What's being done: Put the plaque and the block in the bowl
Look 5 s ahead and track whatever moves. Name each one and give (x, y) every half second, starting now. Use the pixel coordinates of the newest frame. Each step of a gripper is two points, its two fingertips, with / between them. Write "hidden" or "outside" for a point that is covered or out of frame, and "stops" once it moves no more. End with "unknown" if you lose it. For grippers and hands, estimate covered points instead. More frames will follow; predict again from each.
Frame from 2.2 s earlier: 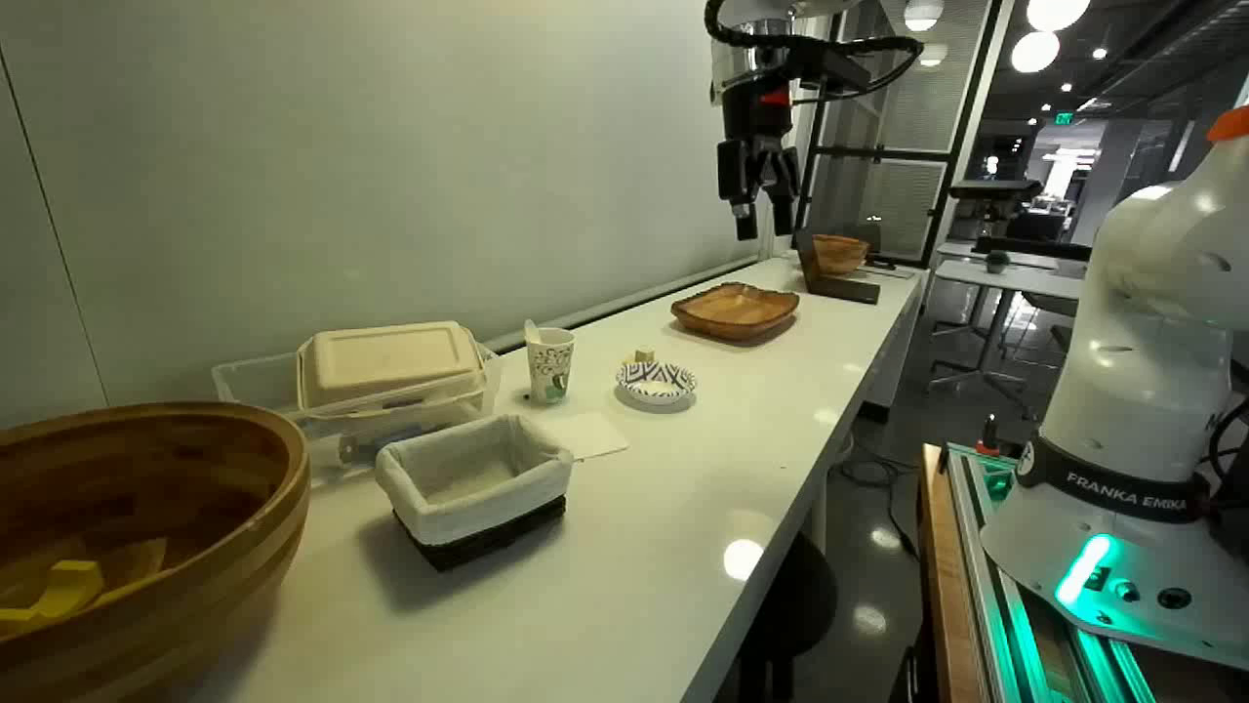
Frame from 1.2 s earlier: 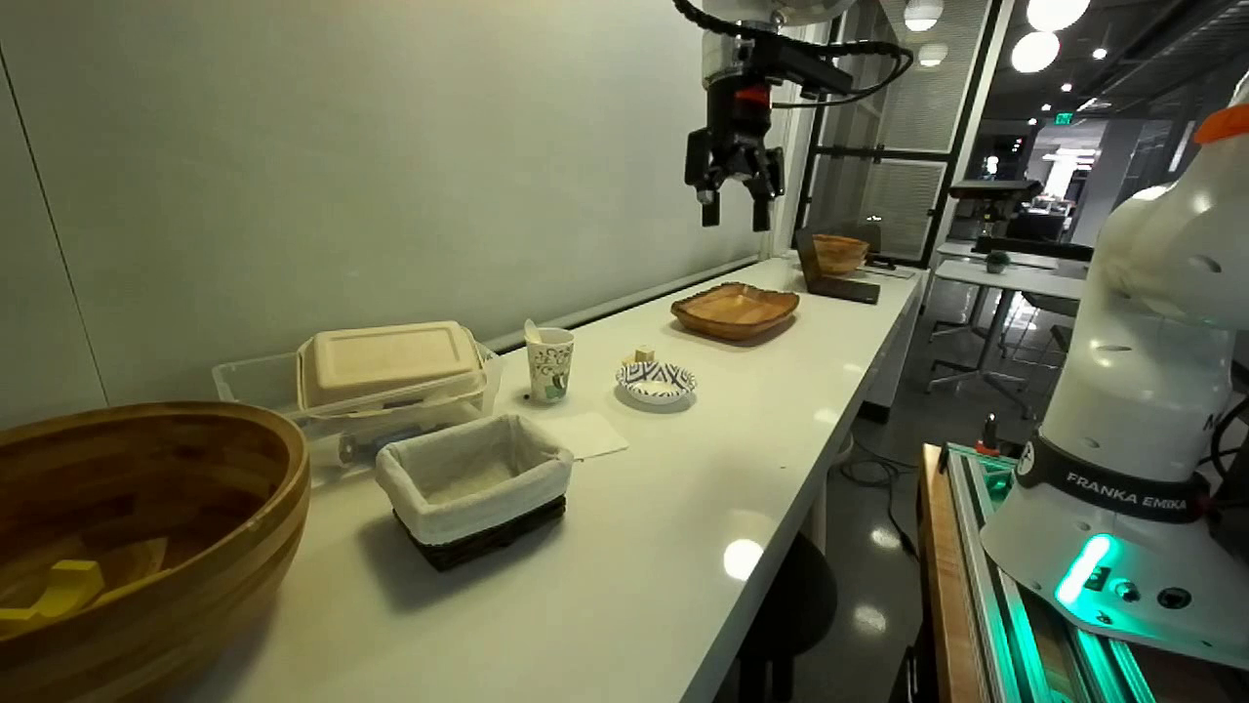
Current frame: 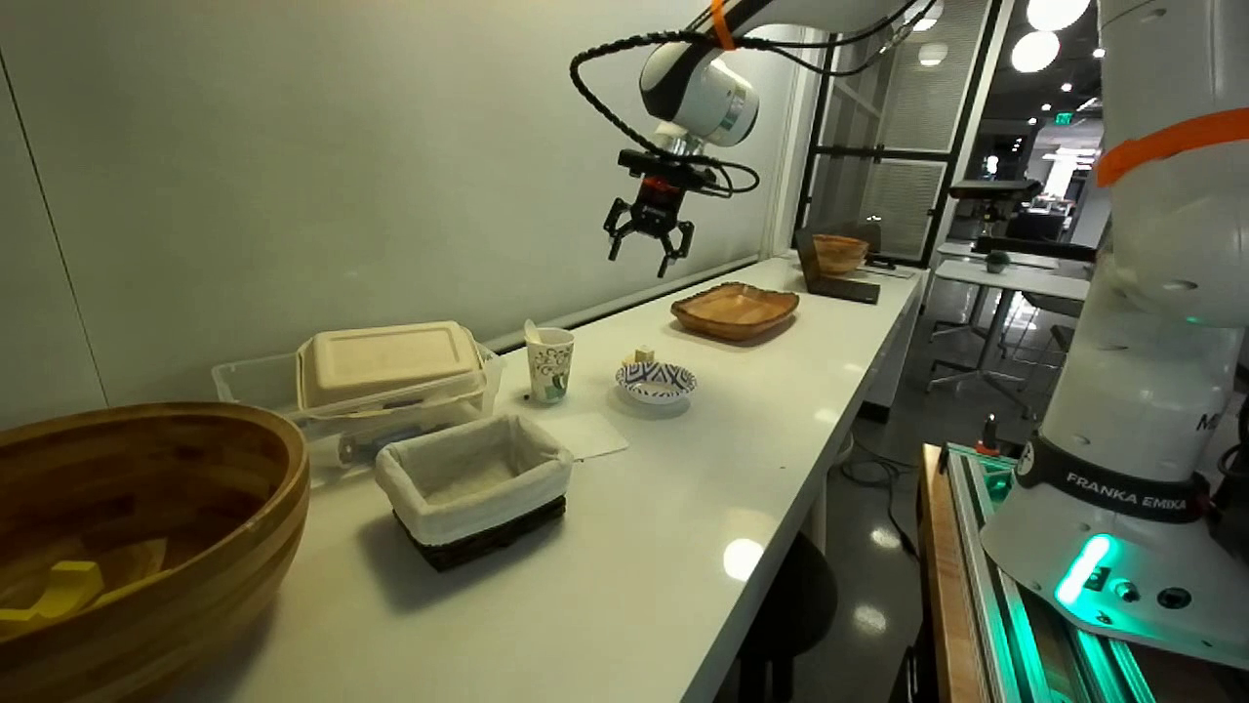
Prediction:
gripper: (659, 278)/(614, 262) (652, 293)/(614, 275) (649, 297)/(613, 278) (645, 329)/(610, 312) (644, 353)/(611, 338) (647, 358)/(614, 343) (648, 364)/(615, 350) (656, 372)/(622, 360) stops

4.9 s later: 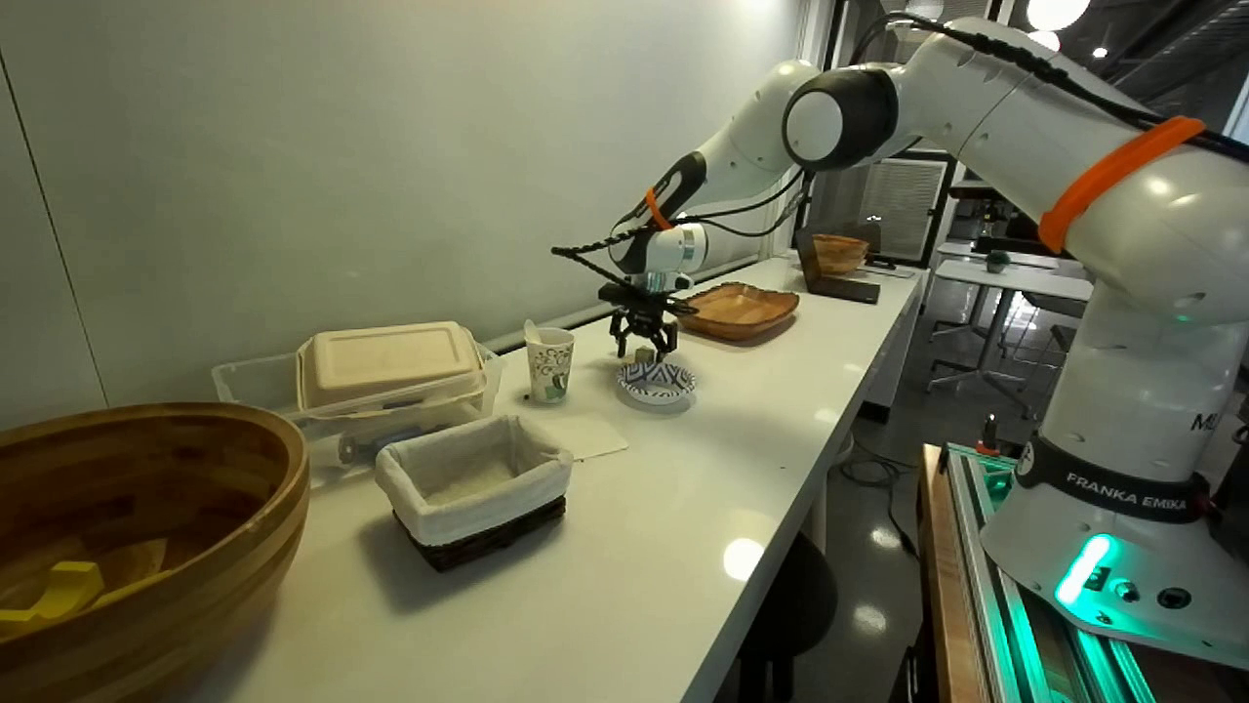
small wooden block: (644, 357) (642, 355) (638, 350) (634, 329) (627, 317) (618, 304) (595, 261) (542, 227) (493, 238) (467, 247) (430, 259)
flat wooden plaque: (640, 365) (638, 363) (634, 357) (629, 336) (621, 325) (612, 312) (589, 270) (536, 240) (485, 253) (459, 260) (423, 273)
gripper: (658, 367)/(623, 356) (654, 365)/(628, 358) (650, 359)/(623, 352) (653, 337)/(626, 329) (634, 330)/(604, 322) (633, 327)/(603, 320) (610, 265)/(576, 257) (556, 237)/(515, 235) (496, 250)/(452, 256) (487, 251)/(444, 256) (441, 242)/(397, 247)

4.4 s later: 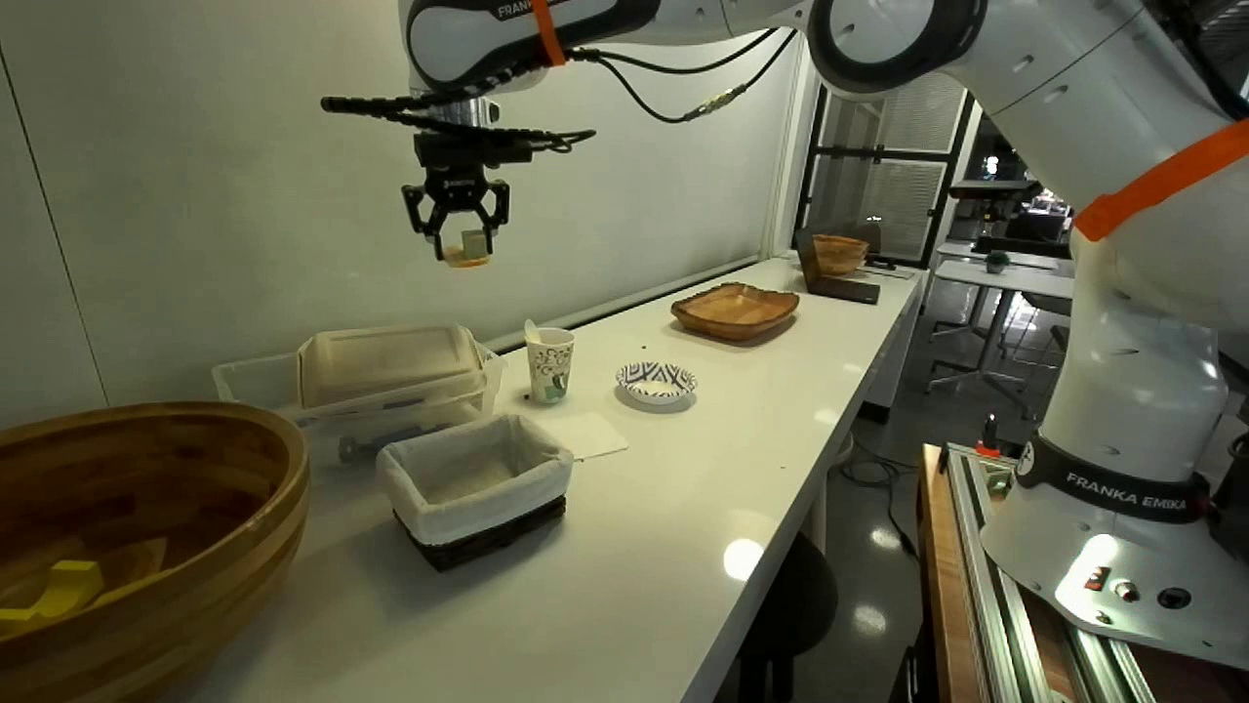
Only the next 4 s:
small wooden block: (474, 244) (438, 256) (401, 269) (376, 299) (358, 342) (341, 386) (349, 430) stops
flat wooden plaque: (466, 258) (431, 271) (395, 284) (368, 313) (347, 352) (325, 392) (321, 430) stops
gripper: (487, 251)/(444, 257) (454, 242)/(410, 248) (405, 264)/(360, 273) (381, 296)/(344, 314) (364, 310)/(338, 334) (334, 307)/(305, 339) (344, 290)/(313, 318) (366, 257)/(334, 274) (390, 247)/(350, 266)

